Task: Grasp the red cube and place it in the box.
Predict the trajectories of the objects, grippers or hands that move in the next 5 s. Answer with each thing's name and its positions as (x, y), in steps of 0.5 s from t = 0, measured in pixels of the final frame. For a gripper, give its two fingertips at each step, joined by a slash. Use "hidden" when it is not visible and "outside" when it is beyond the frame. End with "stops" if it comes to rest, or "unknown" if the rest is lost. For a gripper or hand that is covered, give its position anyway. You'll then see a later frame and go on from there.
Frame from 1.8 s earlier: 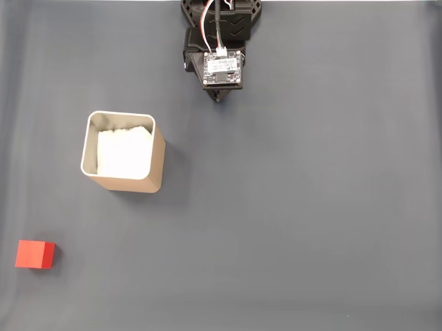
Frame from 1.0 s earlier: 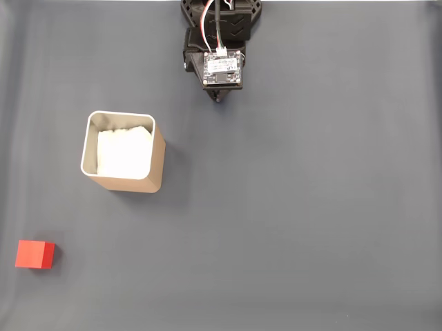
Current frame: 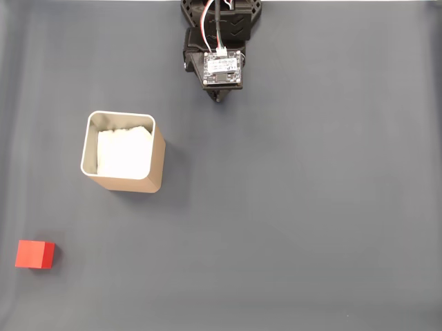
black robot gripper: (216, 101)/(219, 101) (216, 101)/(219, 101) (214, 120)/(218, 121) (215, 130)/(221, 132) (209, 137)/(214, 137) (146, 150)/(150, 152) (87, 164)/(91, 167) (49, 177)/(57, 184) (30, 187)/(50, 206) (11, 196)/(43, 227) (0, 205)/(40, 243)

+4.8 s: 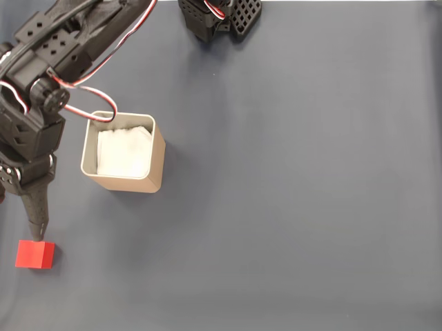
red cube: (35, 254) (35, 254) (35, 254) (35, 254) (35, 254) (35, 254) (34, 254) (25, 253) stops
black robot gripper: (0, 202)/(39, 240) (1, 209)/(43, 247) (2, 215)/(47, 254) (3, 222)/(50, 260) (0, 225)/(48, 263) (0, 224)/(49, 262) (1, 223)/(49, 258) (1, 222)/(44, 253) (4, 227)/(46, 259) (7, 234)/(49, 267) (10, 240)/(53, 275)

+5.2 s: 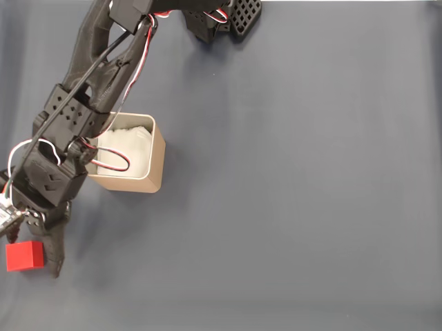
red cube: (24, 256) (27, 262) (28, 263) (28, 263) (18, 261) (11, 259) (10, 259) (10, 259) (10, 261) stops
black robot gripper: (12, 242)/(55, 277) (23, 246)/(68, 281) (28, 247)/(72, 283) (20, 242)/(54, 275) (10, 239)/(30, 265) (5, 240)/(16, 258) (4, 240)/(26, 269) (2, 242)/(39, 277) (1, 244)/(42, 279) stops

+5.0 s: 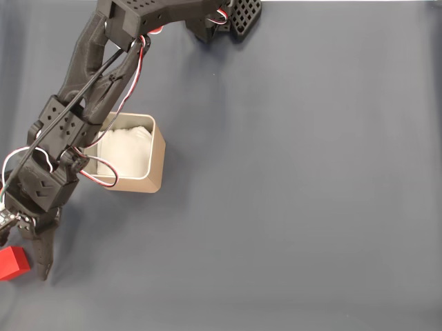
red cube: (10, 263) (10, 263) (5, 262) (2, 259) (1, 257) (1, 257) (0, 257) (0, 259) (0, 261) (1, 256) (5, 234)
black robot gripper: (1, 246)/(43, 280) (0, 248)/(41, 283) (0, 246)/(28, 282) (0, 244)/(18, 279) (0, 244)/(15, 278) (0, 244)/(16, 279) (0, 244)/(14, 278) (0, 244)/(10, 275) (0, 244)/(8, 272) (0, 238)/(12, 265) (3, 215)/(25, 242)

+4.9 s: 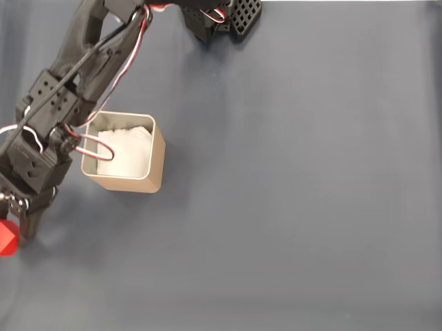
red cube: (3, 238) (14, 217) (27, 193) (46, 166) (70, 146) (91, 135) (111, 130) (114, 134) (124, 157) (124, 160) (125, 162)
black robot gripper: (1, 219)/(23, 246) (12, 197)/(36, 226) (25, 172)/(51, 203) (44, 145)/(72, 177) (66, 125)/(95, 156) (85, 115)/(114, 144) (104, 112)/(134, 139) (105, 111)/(141, 138) (106, 117)/(168, 143) (105, 119)/(183, 142) (105, 120)/(184, 143)

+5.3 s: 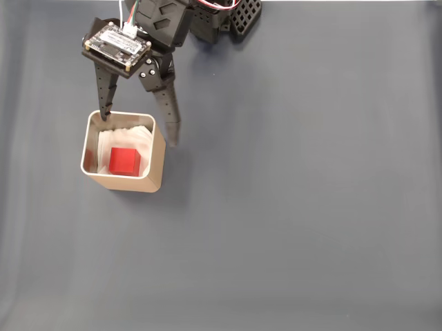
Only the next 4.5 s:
black robot gripper: (104, 121)/(173, 146) (139, 133)/(146, 137) (183, 138)/(189, 139) (204, 132)/(209, 134) (203, 126)/(208, 127) (207, 108)/(211, 109) (209, 104)/(213, 105) (212, 101)/(215, 101) stops

